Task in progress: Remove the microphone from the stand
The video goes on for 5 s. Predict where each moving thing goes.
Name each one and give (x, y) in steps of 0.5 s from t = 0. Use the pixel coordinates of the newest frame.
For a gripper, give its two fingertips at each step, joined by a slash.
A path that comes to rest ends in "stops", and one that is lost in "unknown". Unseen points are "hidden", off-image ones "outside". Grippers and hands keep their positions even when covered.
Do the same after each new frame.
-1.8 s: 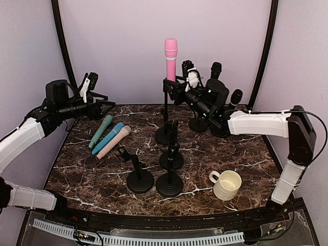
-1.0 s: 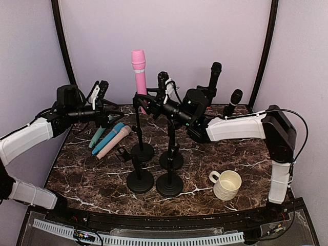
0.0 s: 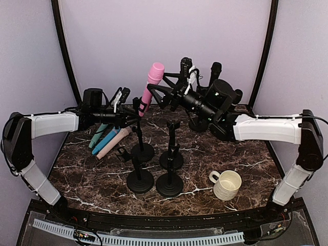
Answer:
pink microphone: (151, 87) (156, 84) (155, 84) (153, 81) stops
robot's left gripper: (139, 116)/(141, 119) (142, 116)/(143, 118) (138, 115)/(140, 116) (133, 111)/(138, 113) (125, 108)/(136, 113) (116, 120)/(127, 122) (112, 128)/(119, 122) (122, 130)/(126, 125) (127, 125)/(129, 121) (129, 127)/(131, 122) (130, 125)/(131, 123)
robot's right gripper: (148, 86)/(161, 75) (161, 87)/(175, 77) (167, 95)/(181, 86) (179, 97)/(193, 90) (188, 99)/(202, 93) (208, 102)/(224, 100) (218, 115)/(234, 120) (208, 113)/(223, 118) (206, 109)/(221, 115) stops

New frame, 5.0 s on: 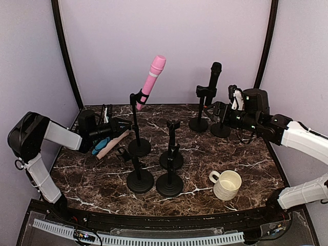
robot's left gripper: (130, 125)/(131, 123) (130, 126)/(132, 123) (131, 126)/(132, 124) (131, 125)/(132, 124) (132, 126)/(133, 124) (131, 127)/(132, 124) (118, 115)/(125, 112) (117, 117)/(125, 125) (125, 124)/(130, 135) (126, 123)/(131, 133) (130, 123)/(134, 132)
robot's right gripper: (205, 110)/(220, 115) (206, 110)/(220, 116) (207, 109)/(221, 115) (209, 107)/(223, 114) (209, 109)/(223, 116) (210, 109)/(224, 115) (216, 106)/(229, 113) (216, 109)/(230, 116) stops

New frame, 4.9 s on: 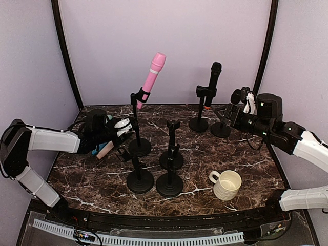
robot's left gripper: (129, 123)/(133, 133) (131, 123)/(134, 131) (131, 125)/(134, 131) (132, 126)/(135, 132) (134, 129)/(137, 134) (135, 129)/(137, 134) (131, 133)/(136, 143) (128, 126)/(134, 139) (131, 128)/(135, 138) (133, 127)/(137, 136) (134, 128)/(136, 133)

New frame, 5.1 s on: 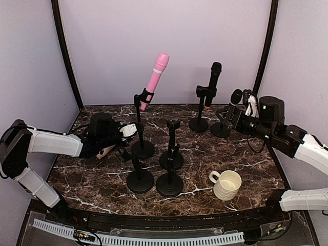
robot's left gripper: (134, 128)/(136, 133) (135, 130)/(137, 134) (135, 132)/(137, 135) (133, 134)/(135, 136) (133, 134)/(134, 135) (133, 135)/(133, 136) (133, 136)/(133, 136) (129, 135)/(133, 135) (121, 125)/(126, 129) (125, 132)/(129, 132) (128, 135)/(132, 133)
robot's right gripper: (217, 112)/(230, 119) (219, 112)/(232, 118) (219, 111)/(232, 118) (219, 111)/(232, 118) (219, 112)/(232, 118) (219, 111)/(232, 118) (220, 112)/(233, 118) (221, 111)/(235, 118) (222, 111)/(235, 118) (222, 111)/(235, 117) (224, 110)/(237, 116)

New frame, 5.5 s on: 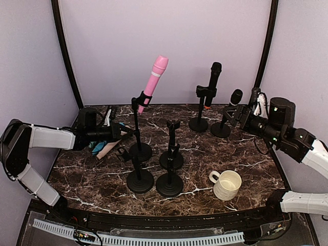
robot's left gripper: (130, 132)/(132, 131) (130, 133)/(132, 131) (130, 134)/(131, 132) (122, 129)/(129, 127) (122, 117)/(129, 125) (128, 132)/(132, 140) (130, 131)/(134, 140) (131, 130)/(134, 140) (131, 131)/(133, 137) (131, 135)/(133, 138) (133, 137)/(134, 139)

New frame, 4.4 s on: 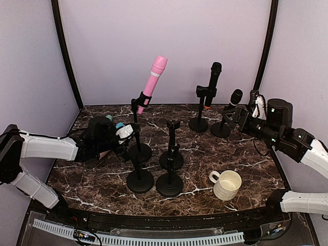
pink microphone: (153, 82) (154, 82) (155, 82) (156, 82) (156, 82) (156, 82) (154, 95) (154, 108) (154, 108) (153, 108) (151, 106)
black microphone stand: (138, 135) (139, 135) (140, 135) (140, 135) (140, 135) (140, 135) (140, 140) (140, 144) stops
robot's left gripper: (131, 134)/(133, 138) (132, 137)/(134, 139) (134, 138)/(135, 139) (129, 136)/(134, 142) (122, 100)/(130, 109) (135, 97)/(141, 104) (135, 110)/(138, 114) (133, 113)/(139, 123) (134, 121)/(139, 130) (139, 124)/(141, 129) (139, 124)/(141, 127)
robot's right gripper: (223, 113)/(237, 119) (224, 113)/(237, 119) (224, 114)/(237, 120) (224, 114)/(237, 120) (213, 114)/(226, 120) (209, 114)/(223, 119) (209, 114)/(222, 119) (205, 112)/(219, 116) (172, 97)/(187, 99) (150, 98)/(166, 99) (148, 97)/(156, 98)

